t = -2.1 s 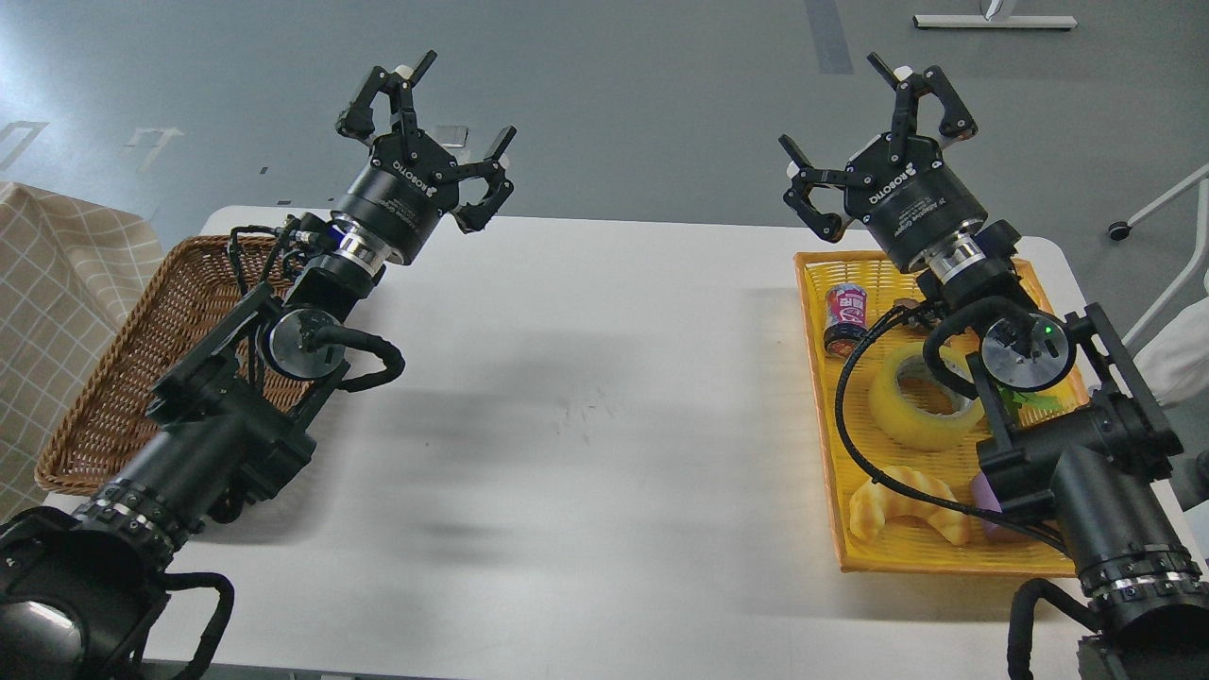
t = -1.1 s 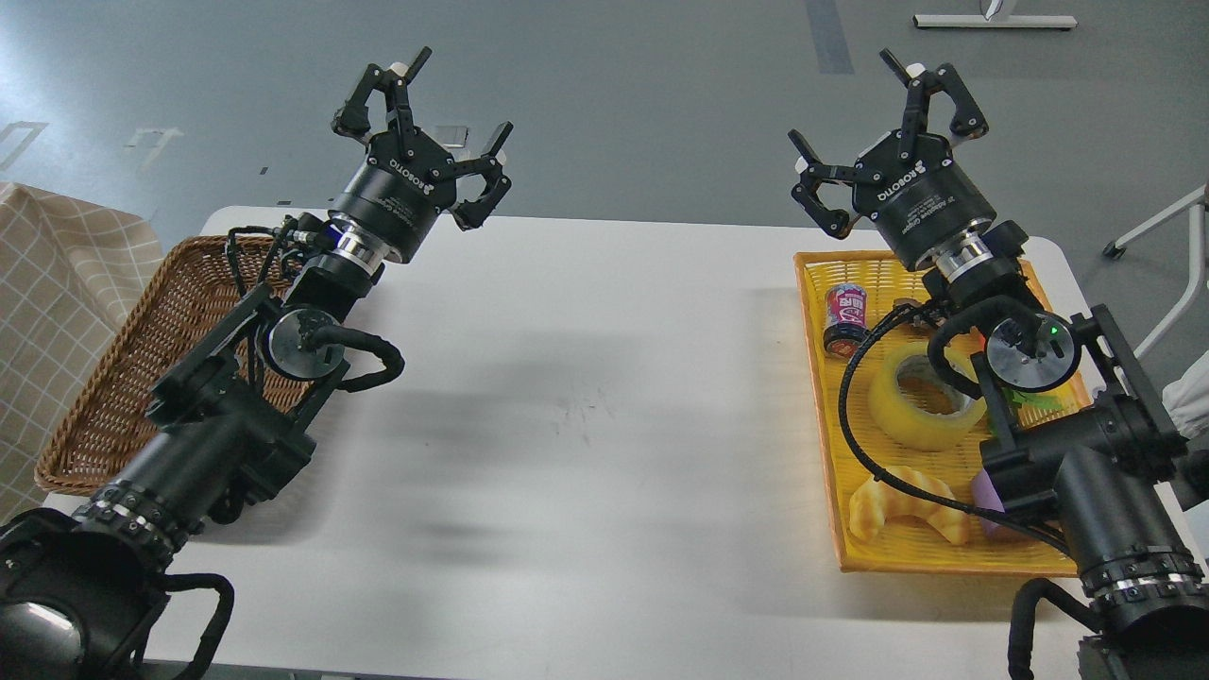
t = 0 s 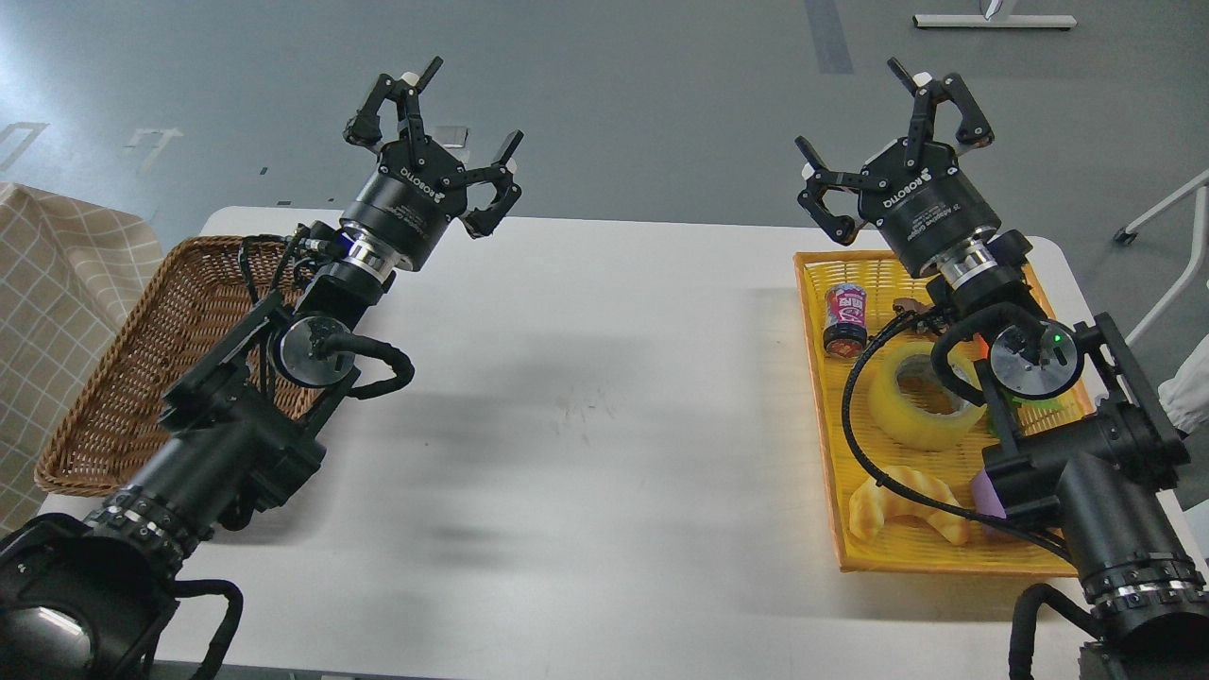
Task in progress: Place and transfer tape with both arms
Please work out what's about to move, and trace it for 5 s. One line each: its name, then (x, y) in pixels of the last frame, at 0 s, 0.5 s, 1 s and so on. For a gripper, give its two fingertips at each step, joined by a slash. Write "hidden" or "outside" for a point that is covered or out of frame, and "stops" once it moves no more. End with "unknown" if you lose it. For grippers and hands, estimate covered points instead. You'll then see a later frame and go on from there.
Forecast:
robot's left gripper: (436, 65)/(510, 130) (443, 67)/(517, 132) (442, 66)/(517, 130) (446, 60)/(521, 126) (447, 57)/(522, 124) (449, 57)/(523, 125) (447, 54)/(521, 122) stops
robot's right gripper: (893, 62)/(807, 132) (893, 62)/(807, 132) (893, 66)/(807, 135) (877, 71)/(794, 142) (839, 79)/(771, 160) (852, 108)/(840, 196) (941, 117)/(963, 187) (1011, 153)/(1055, 208) (1000, 238)/(1071, 261) (957, 304)/(1033, 311) (936, 349)/(1010, 350)

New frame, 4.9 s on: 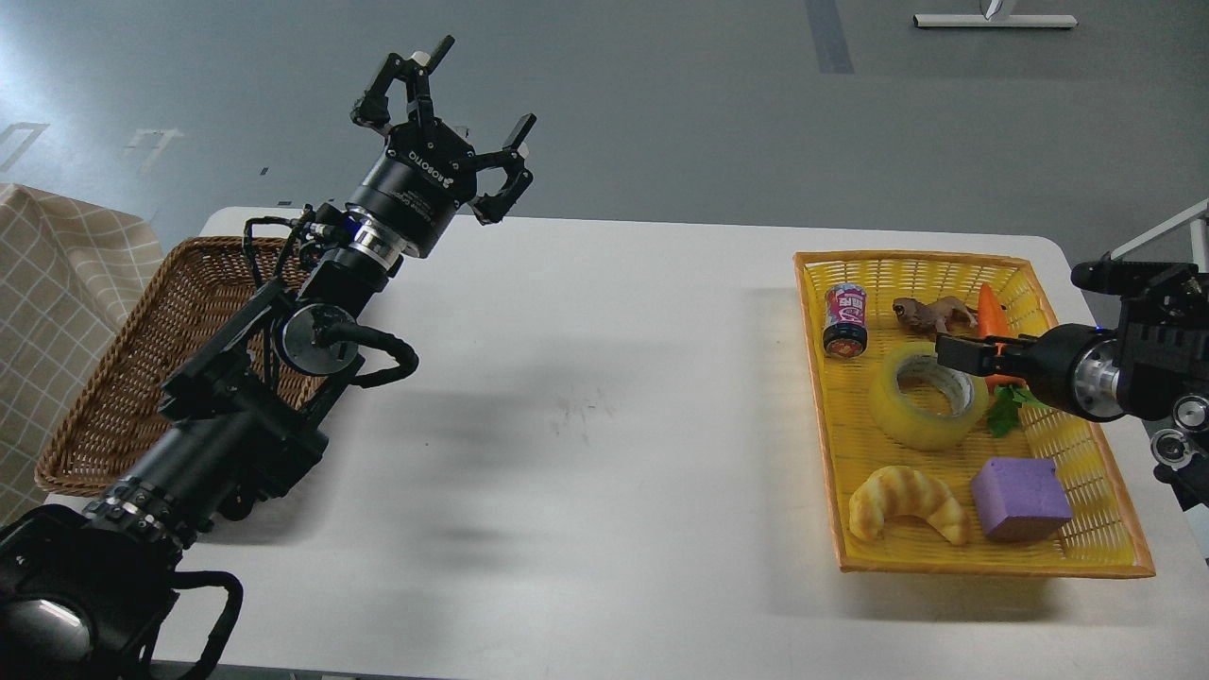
yellow tape roll: (928, 395) (928, 395) (928, 395) (928, 395) (925, 394) (915, 388) (912, 346) (865, 233) (713, 244) (616, 306) (588, 354)
robot's left gripper: (447, 43)/(523, 113) (445, 45)/(521, 114) (443, 43)/(519, 112) (435, 41)/(512, 111) (433, 43)/(510, 112) (432, 42)/(509, 111) (432, 36)/(510, 105) (433, 26)/(513, 96) (433, 24)/(513, 94) (436, 20)/(516, 91) (438, 13)/(519, 84)
robot's right gripper: (937, 344)/(1010, 346) (935, 363)/(1006, 363) (934, 383)/(998, 383) (935, 383)/(985, 385) (930, 387)/(966, 388) (949, 383)/(949, 383) (968, 340)/(968, 340) (927, 208)/(927, 208) (742, 219)/(742, 219) (639, 287)/(639, 287) (617, 334)/(617, 334)

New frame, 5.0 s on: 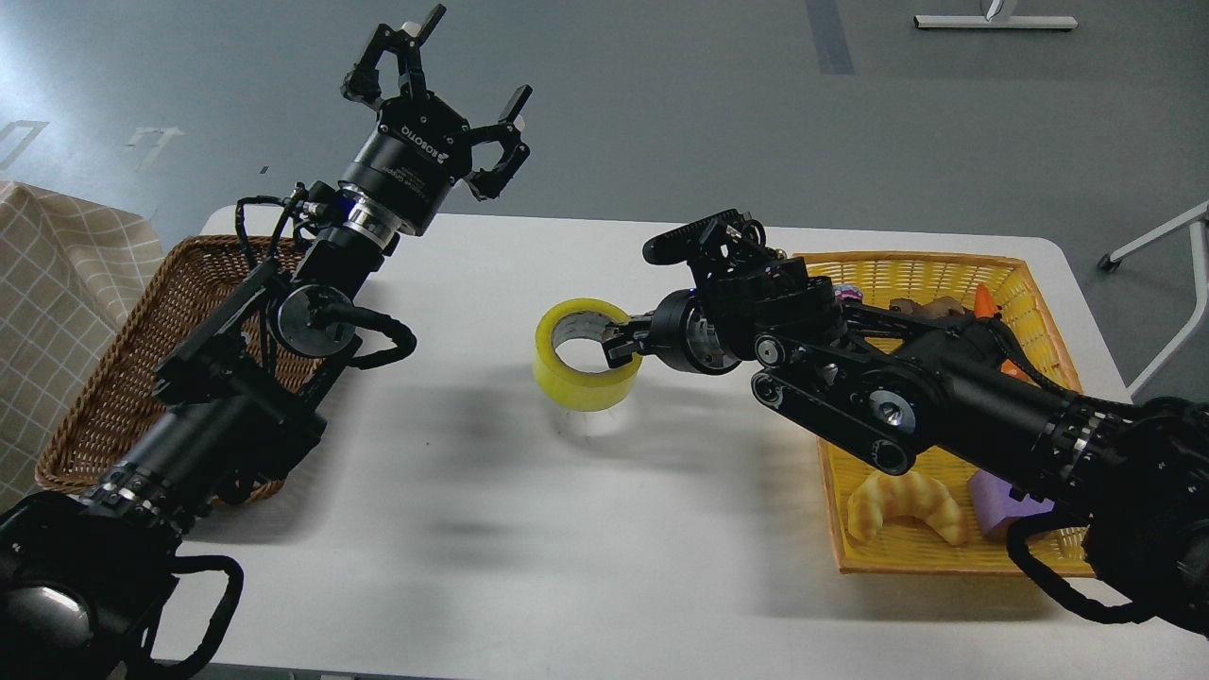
yellow tape roll: (587, 353) (595, 381) (608, 406) stops
robot's left gripper: (439, 13)/(519, 85) (440, 11)/(521, 83) (439, 10)/(520, 81) (440, 8)/(521, 80) (440, 8)/(522, 79) (440, 9)/(521, 81) (428, 9)/(509, 82) (421, 7)/(501, 81) (413, 6)/(492, 81) (409, 5)/(488, 81) (402, 5)/(478, 83)
robot's right gripper: (616, 333)/(616, 333) (623, 361)/(623, 361) (633, 383)/(633, 383) (624, 392)/(647, 380) (602, 400)/(665, 368) (610, 336)/(676, 307) (699, 258)/(770, 245) (785, 222)/(831, 259) (886, 134)/(865, 216) (944, 27)/(858, 120) outside/(867, 65)

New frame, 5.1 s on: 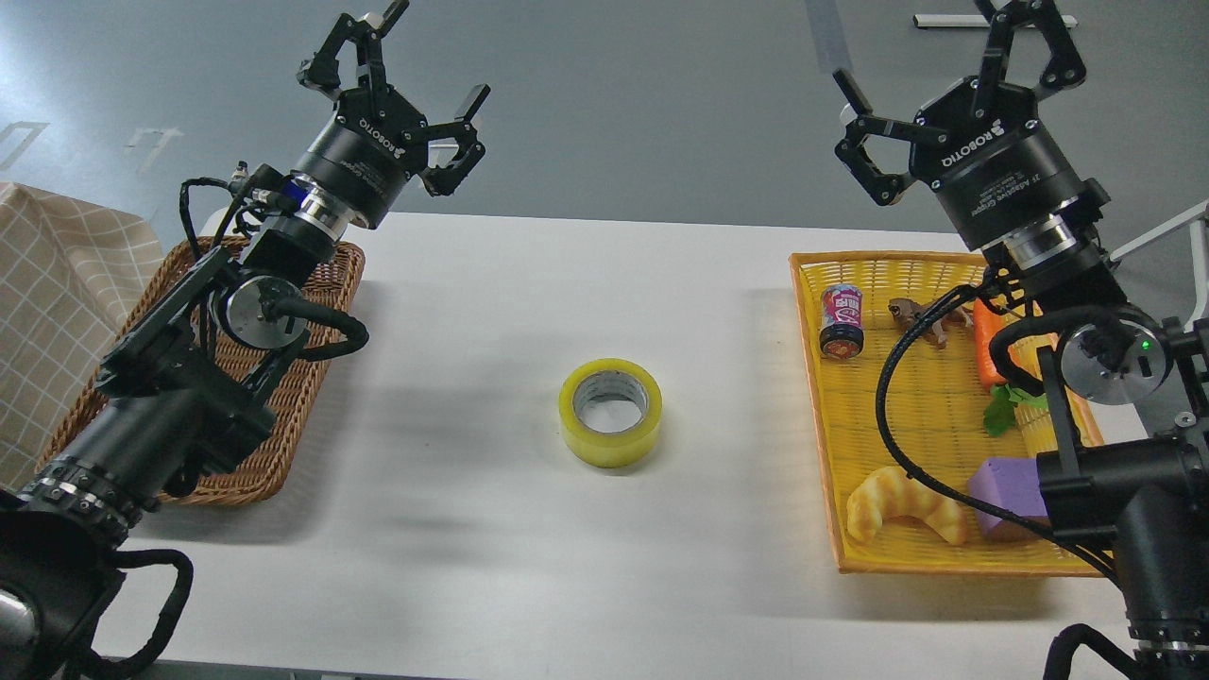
robot's left gripper: (400, 5)/(476, 83) (400, 8)/(476, 85) outside/(486, 78) (569, 78)/(544, 130) (628, 247)/(573, 233) (603, 292)/(540, 261) (642, 332)/(576, 298) (633, 373)/(572, 336) (610, 394)/(552, 359) (587, 394)/(539, 367) (576, 403)/(576, 403)
robot's right gripper: outside/(850, 62) outside/(844, 74) (981, 6)/(865, 84) (1053, 19)/(930, 93) (1115, 63)/(989, 129) (1147, 99)/(1020, 157) (1148, 101)/(1021, 159) (1146, 102)/(1020, 159) (1143, 107)/(1017, 164) (1139, 113)/(1015, 169) (1139, 116)/(1015, 172)

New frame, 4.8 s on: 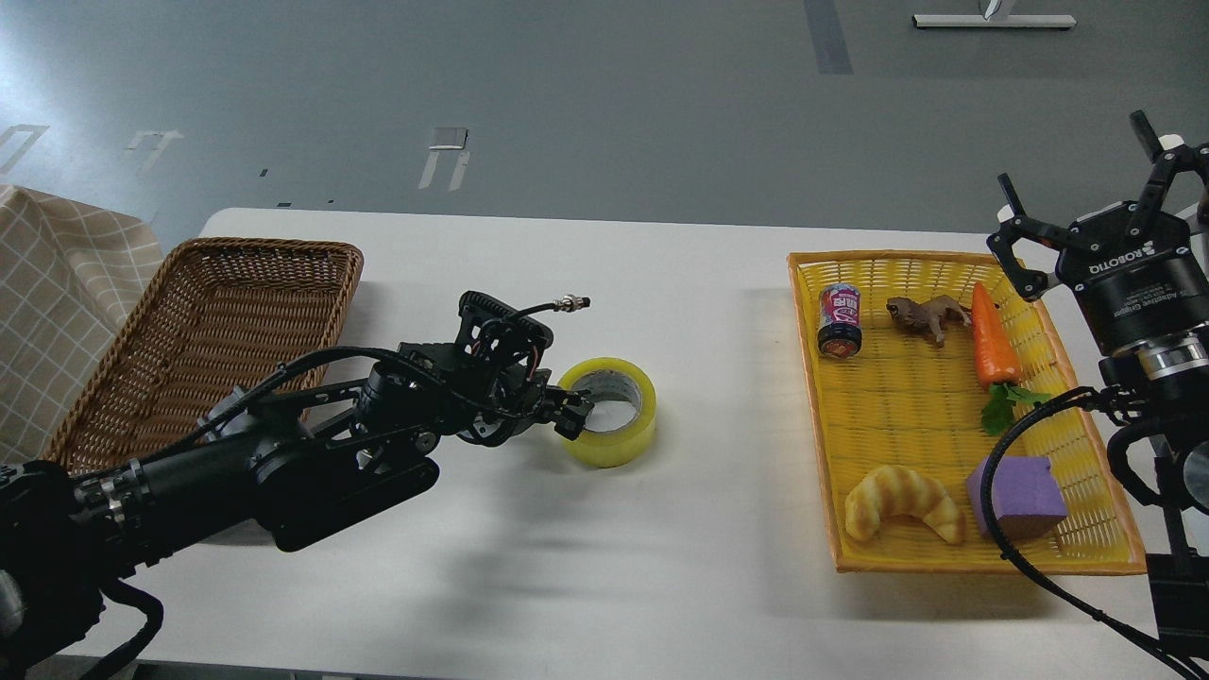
yellow tape roll: (606, 412) (610, 432) (605, 320) (479, 244) (327, 250) (245, 304) (218, 366) (214, 384) (218, 386) stops
robot's left gripper: (565, 396)/(565, 396) (586, 403)/(586, 403) (576, 287)/(576, 287) (451, 218)/(451, 218) (283, 220)/(283, 220) (202, 289)/(202, 289) (180, 347)/(180, 347) (176, 373)/(176, 373) (182, 377)/(170, 377) (205, 370)/(139, 369) (213, 235)/(146, 248)
robot's right gripper: (1139, 114)/(1015, 170) (1139, 123)/(1015, 177) (1137, 123)/(1014, 178) (1123, 123)/(1002, 177) (1103, 121)/(984, 175) (1078, 126)/(962, 181) stops

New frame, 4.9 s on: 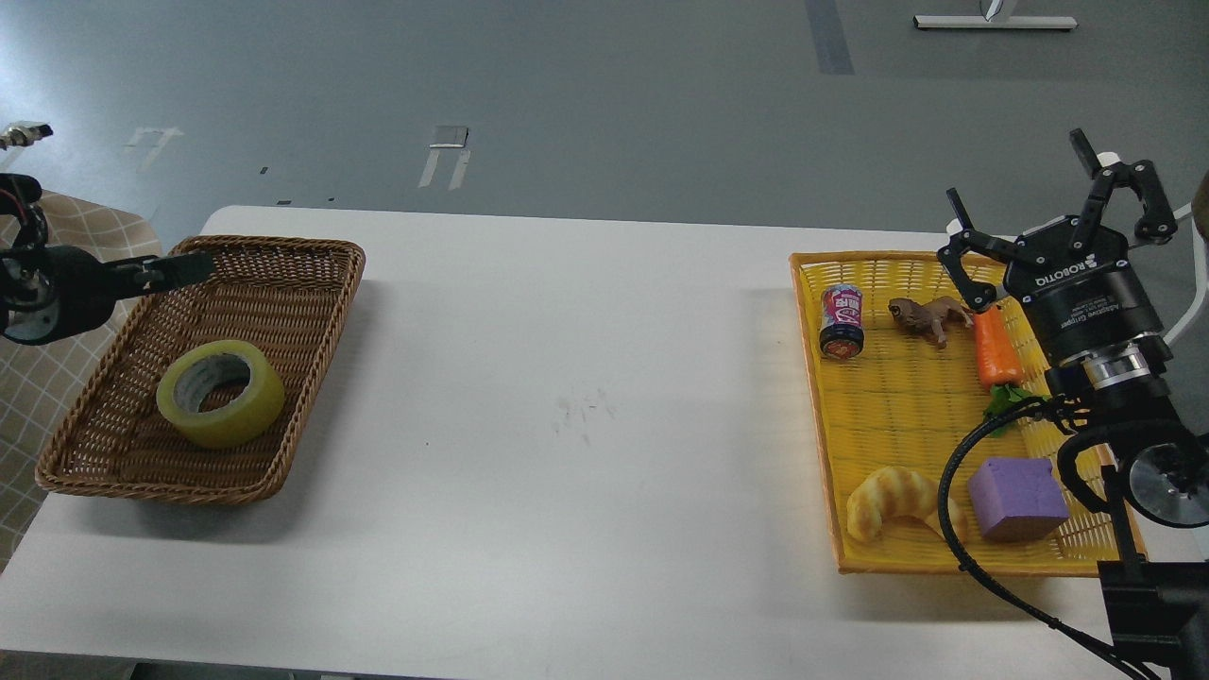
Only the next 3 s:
robot's left gripper: (205, 276)/(137, 284) outside/(229, 66) outside outside/(440, 7) outside/(490, 48) (415, 8)/(506, 82) (428, 35)/(516, 105)
robot's right gripper: (1077, 132)/(962, 185) (1081, 126)/(964, 180) (1109, 64)/(983, 123) outside/(916, 42) outside/(853, 68) (915, 34)/(824, 110) (873, 60)/(785, 131)

